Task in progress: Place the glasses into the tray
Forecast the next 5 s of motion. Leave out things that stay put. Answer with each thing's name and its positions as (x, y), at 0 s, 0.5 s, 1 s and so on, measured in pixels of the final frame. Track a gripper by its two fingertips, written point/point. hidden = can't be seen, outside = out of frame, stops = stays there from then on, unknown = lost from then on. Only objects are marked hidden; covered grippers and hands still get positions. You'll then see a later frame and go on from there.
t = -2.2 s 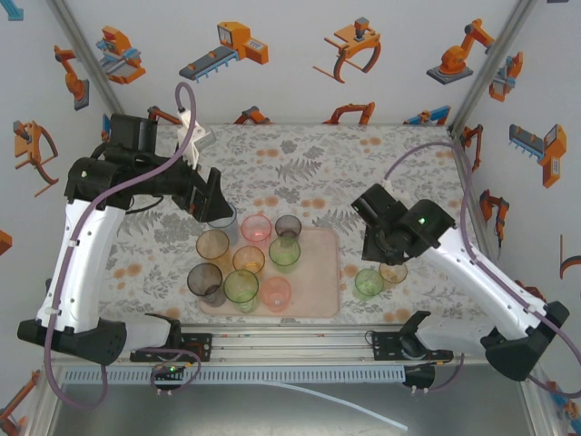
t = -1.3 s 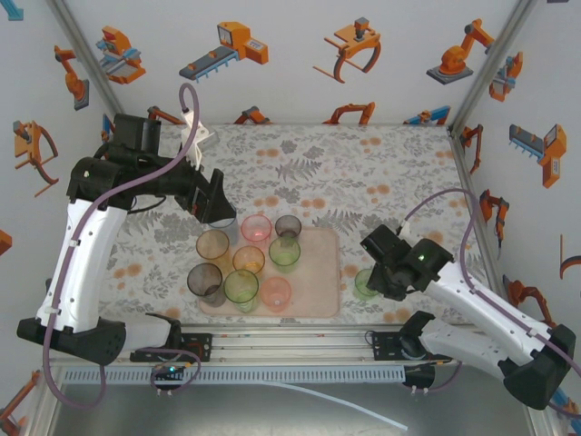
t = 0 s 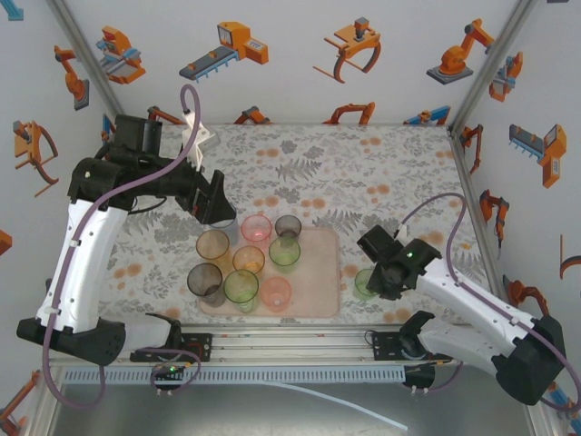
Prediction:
small green glass: (368, 284) (366, 285) (364, 285) (363, 284) (360, 278) (352, 271) (336, 273) (326, 280) (322, 285) (318, 291) (315, 295)
robot's right gripper: (381, 277)/(390, 281) (382, 279)/(387, 282) (383, 280)/(385, 281) (383, 276)/(384, 277) (381, 269)/(382, 269) (374, 260)/(374, 260) (356, 259)/(356, 260) (336, 266)/(336, 266) (330, 273)/(330, 273) (333, 278)/(333, 278) (333, 281)/(334, 281)

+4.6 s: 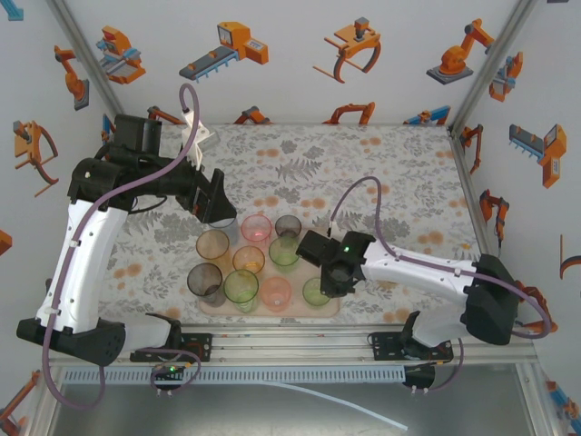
robot's left gripper: (218, 176)/(239, 196) (218, 176)/(239, 196) (218, 176)/(239, 196) (218, 176)/(239, 196) (218, 175)/(239, 195) (216, 173)/(238, 194) (212, 172)/(231, 192) (206, 170)/(230, 196) (207, 170)/(231, 195) (213, 168)/(236, 190) (220, 170)/(239, 193)
robot's right gripper: (334, 279)/(335, 279) (332, 281)/(333, 281) (332, 283)/(336, 284) (328, 281)/(340, 282) (328, 266)/(341, 268) (345, 242)/(360, 246) (375, 240)/(390, 247) (397, 245)/(413, 252) (405, 241)/(424, 250) (413, 257)/(429, 266) (410, 265)/(423, 273)

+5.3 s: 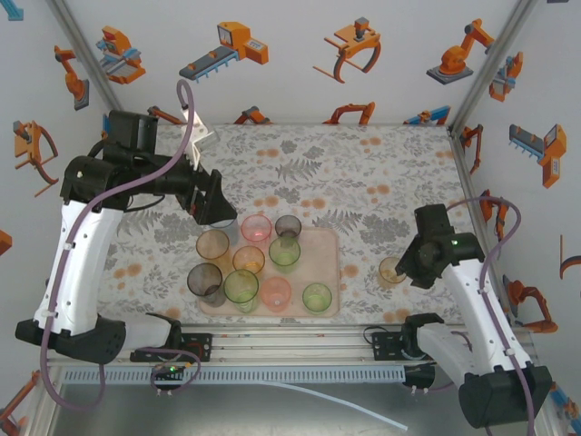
small amber glass: (391, 272) (391, 272) (391, 272) (391, 272) (391, 272) (390, 271) (387, 264) (380, 248) (350, 245) (324, 246) (321, 252)
robot's right gripper: (409, 262)/(422, 271) (409, 266)/(420, 274) (407, 264)/(417, 271) (407, 265)/(415, 270) (408, 267)/(413, 270) (410, 267)/(412, 269) (411, 267)/(412, 267) (407, 243)/(407, 244) (371, 228)/(371, 228) (338, 234)/(339, 234) (338, 245)/(338, 245)

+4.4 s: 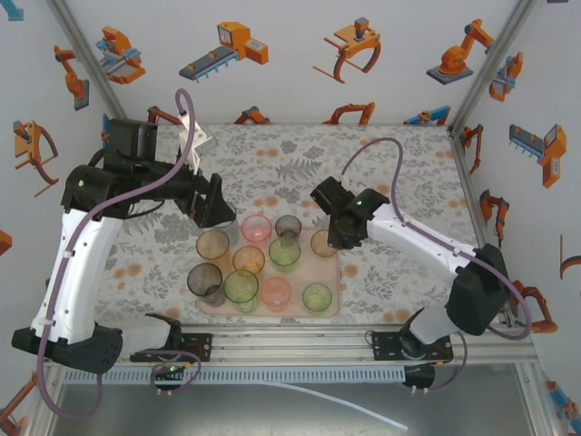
small amber glass: (324, 245) (322, 250) (319, 256) stops
robot's left gripper: (218, 176)/(238, 199) (218, 176)/(239, 199) (218, 175)/(239, 198) (218, 175)/(238, 198) (216, 175)/(237, 197) (196, 159)/(223, 179) (125, 151)/(158, 146) (94, 182)/(119, 160) (116, 211)/(140, 193) (143, 209)/(170, 197) (155, 212)/(184, 205)
robot's right gripper: (342, 232)/(343, 232) (336, 241)/(337, 241) (337, 246)/(337, 246) (334, 246)/(337, 247) (331, 245)/(341, 247) (327, 224)/(343, 226) (357, 174)/(395, 181) (392, 168)/(432, 175) (409, 171)/(446, 182) (401, 178)/(436, 188) (398, 184)/(432, 193)

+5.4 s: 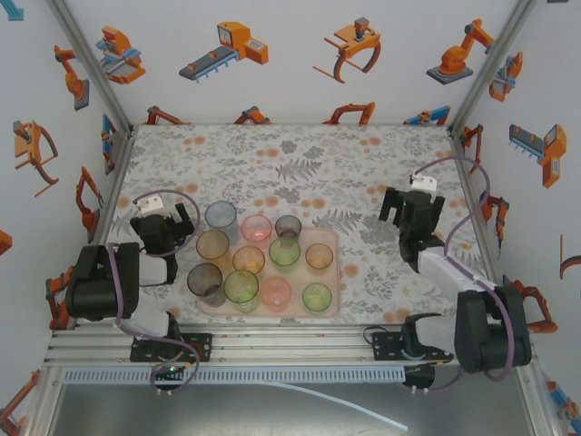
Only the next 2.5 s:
robot's right gripper: (395, 195)/(428, 202) (396, 193)/(429, 198) (402, 203)/(434, 209) stops

